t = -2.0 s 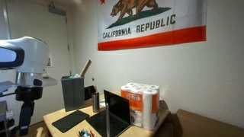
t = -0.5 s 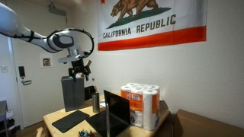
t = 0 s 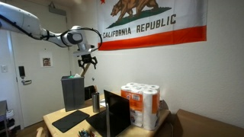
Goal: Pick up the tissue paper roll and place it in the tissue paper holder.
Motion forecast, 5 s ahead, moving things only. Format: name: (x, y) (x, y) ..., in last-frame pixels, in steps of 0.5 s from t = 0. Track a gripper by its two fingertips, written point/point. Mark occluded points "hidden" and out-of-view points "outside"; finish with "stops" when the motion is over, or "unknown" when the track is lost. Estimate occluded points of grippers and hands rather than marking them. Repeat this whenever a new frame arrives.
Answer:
cardboard tissue roll: (83, 72) (83, 72) (83, 72) (83, 72) (83, 72) (83, 72) (83, 71) (82, 66) (81, 60) (84, 55) (87, 54)
gripper: (95, 69)/(85, 71) (95, 63)/(86, 65) (94, 60)/(85, 63) (92, 59)/(84, 62) (91, 60)/(83, 62) (90, 63)/(83, 65) (85, 63)/(84, 63) (82, 60)/(81, 60) (79, 54)/(79, 54) (84, 48)/(84, 48) (96, 47)/(96, 47)

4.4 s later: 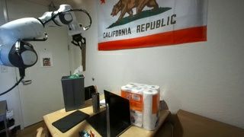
cardboard tissue roll: (83, 56) (86, 54) (89, 53) (92, 51) (97, 51) (107, 56) (110, 64) (111, 68) (112, 70) (111, 72) (110, 74)
gripper: (82, 49)/(82, 49) (94, 47)/(94, 47) (99, 43)/(98, 44) (92, 38)/(91, 38) (98, 36)/(97, 36) (107, 40)/(106, 41) (111, 49)/(110, 50) (112, 53)/(111, 53) (113, 56)/(112, 56) (113, 57)/(112, 58) (112, 59)/(111, 59)

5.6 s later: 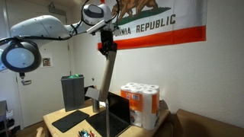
cardboard tissue roll: (107, 76) (108, 77) (109, 77) (114, 78) (113, 80) (113, 82) (113, 82) (113, 84) (113, 85) (114, 87) (116, 88)
gripper: (110, 61)/(109, 62) (110, 62)/(109, 62) (111, 62)/(111, 62) (115, 63)/(114, 63) (115, 65)/(114, 65) (115, 66)/(114, 67) (115, 67)/(114, 67) (115, 68)/(114, 68) (115, 70)/(114, 70) (115, 72)/(114, 72) (117, 73)/(117, 73)

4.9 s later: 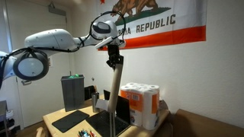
metal tissue paper holder: (112, 124) (116, 124) stops
gripper: (117, 73)/(116, 73) (120, 73)/(119, 74) (124, 71)/(117, 74) (126, 70)/(116, 73) (124, 71)/(117, 74) (119, 72)/(118, 73) (117, 70)/(116, 71) (116, 70)/(115, 70) (115, 70)/(115, 70) stops

